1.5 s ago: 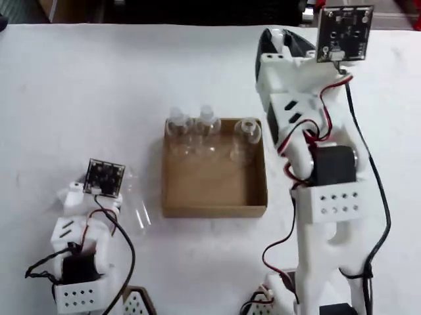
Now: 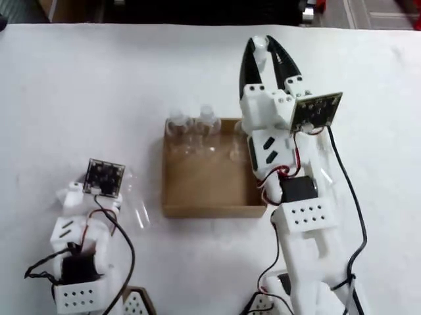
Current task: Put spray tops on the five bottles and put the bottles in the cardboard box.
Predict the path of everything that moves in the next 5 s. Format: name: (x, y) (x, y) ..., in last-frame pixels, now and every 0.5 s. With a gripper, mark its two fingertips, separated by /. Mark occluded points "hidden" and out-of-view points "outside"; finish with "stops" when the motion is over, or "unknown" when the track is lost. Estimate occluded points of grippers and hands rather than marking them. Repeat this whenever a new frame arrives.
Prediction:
white spray top: (260, 55) (258, 59) (257, 63) (256, 72) (254, 84) (257, 93) (263, 104) (262, 115) (266, 123) (270, 131) (269, 132)
clear plastic bottle: (245, 142) (245, 142) (245, 142) (245, 142) (245, 142) (247, 145) (251, 150) (251, 158) stops
right gripper: (251, 37)/(268, 35) (250, 42)/(266, 40) (248, 47)/(264, 45) (247, 56)/(262, 54) (245, 69)/(260, 67) (248, 77)/(262, 76) (255, 89)/(270, 89) (255, 100)/(268, 100) (256, 108)/(277, 106) (257, 115)/(286, 112) (256, 115)/(284, 112)

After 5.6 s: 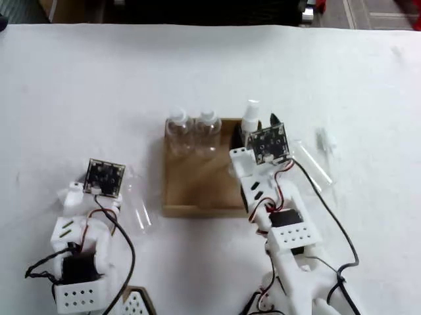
white spray top: (250, 120) (253, 131) (250, 133) (246, 132) (243, 125) (241, 118) (242, 119) (240, 115) (241, 112) (247, 123) (247, 123)
clear plastic bottle: (244, 156) (241, 156) (242, 155) (244, 153) (243, 149) (243, 144) stops
right gripper: (237, 124)/(272, 114) (239, 123)/(266, 116) (238, 125)/(260, 119) (236, 123)/(254, 119) (234, 118)/(251, 114) (232, 114)/(247, 110) (233, 114)/(248, 110) (232, 108)/(246, 106) (232, 104)/(247, 101) (233, 109)/(258, 100) (234, 104)/(259, 95)

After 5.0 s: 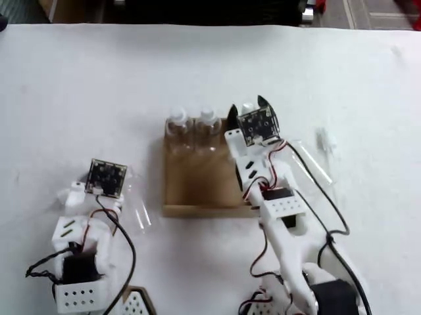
left gripper: (93, 170)/(99, 171) (93, 170)/(99, 171) (92, 170)/(98, 171) (90, 170)/(96, 171) (88, 170)/(94, 171) (71, 167)/(77, 168) (27, 155)/(35, 156) (65, 157)/(85, 160) (103, 159)/(135, 163) (113, 174)/(142, 166) (114, 172)/(131, 168)
right gripper: (234, 104)/(259, 95) (237, 91)/(274, 79) (264, 117)/(287, 111) (291, 143)/(299, 142) (280, 155)/(287, 155) (278, 160)/(284, 160) (279, 161)/(284, 161) (283, 160)/(289, 160) (287, 159)/(293, 159) stops

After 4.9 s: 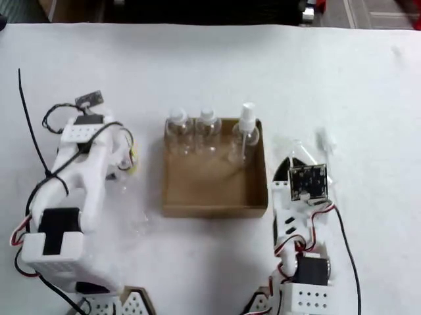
clear plastic bottle: (132, 203) (123, 190) (134, 179) (141, 170) (166, 168) (174, 171) (176, 173) (177, 174) (178, 175) stops
left gripper: (115, 175)/(132, 171) (109, 159)/(124, 156) (124, 118)/(145, 119) (142, 129)/(163, 135) (170, 137)/(187, 144) (178, 141)/(193, 147) (178, 145)/(193, 151) (178, 148)/(193, 154) (178, 150)/(193, 156) (179, 152)/(194, 158) (182, 154)/(197, 159)

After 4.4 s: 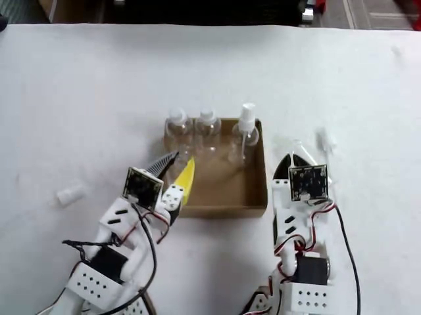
clear plastic bottle: (178, 175) (180, 177) (182, 178) (183, 182) (184, 185) stops
left gripper: (178, 152)/(193, 157) (181, 153)/(196, 159) (184, 155)/(199, 161) (184, 160)/(203, 168) (182, 164)/(205, 174) (175, 161)/(200, 170) (121, 146)/(151, 151) (72, 150)/(105, 155) (47, 173)/(73, 193) (47, 176)/(70, 200) (62, 183)/(82, 204)

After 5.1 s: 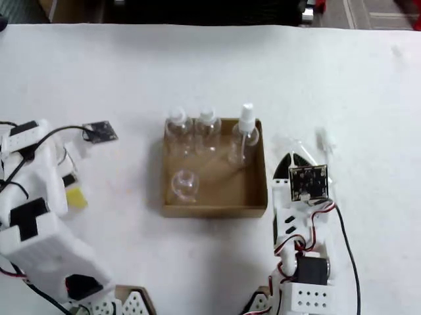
white spray top: (66, 198) hidden hidden hidden hidden (169, 118) (169, 115) (170, 112) (173, 118) (184, 132) (186, 143)
left gripper: (66, 185)/(84, 205) (88, 159)/(106, 174) (110, 133)/(128, 142) (132, 106)/(149, 111) (149, 103)/(166, 108) (166, 99)/(184, 104) (166, 95)/(184, 100) (167, 92)/(184, 98) (171, 99)/(188, 106) (183, 115)/(200, 122) (186, 129)/(202, 134)

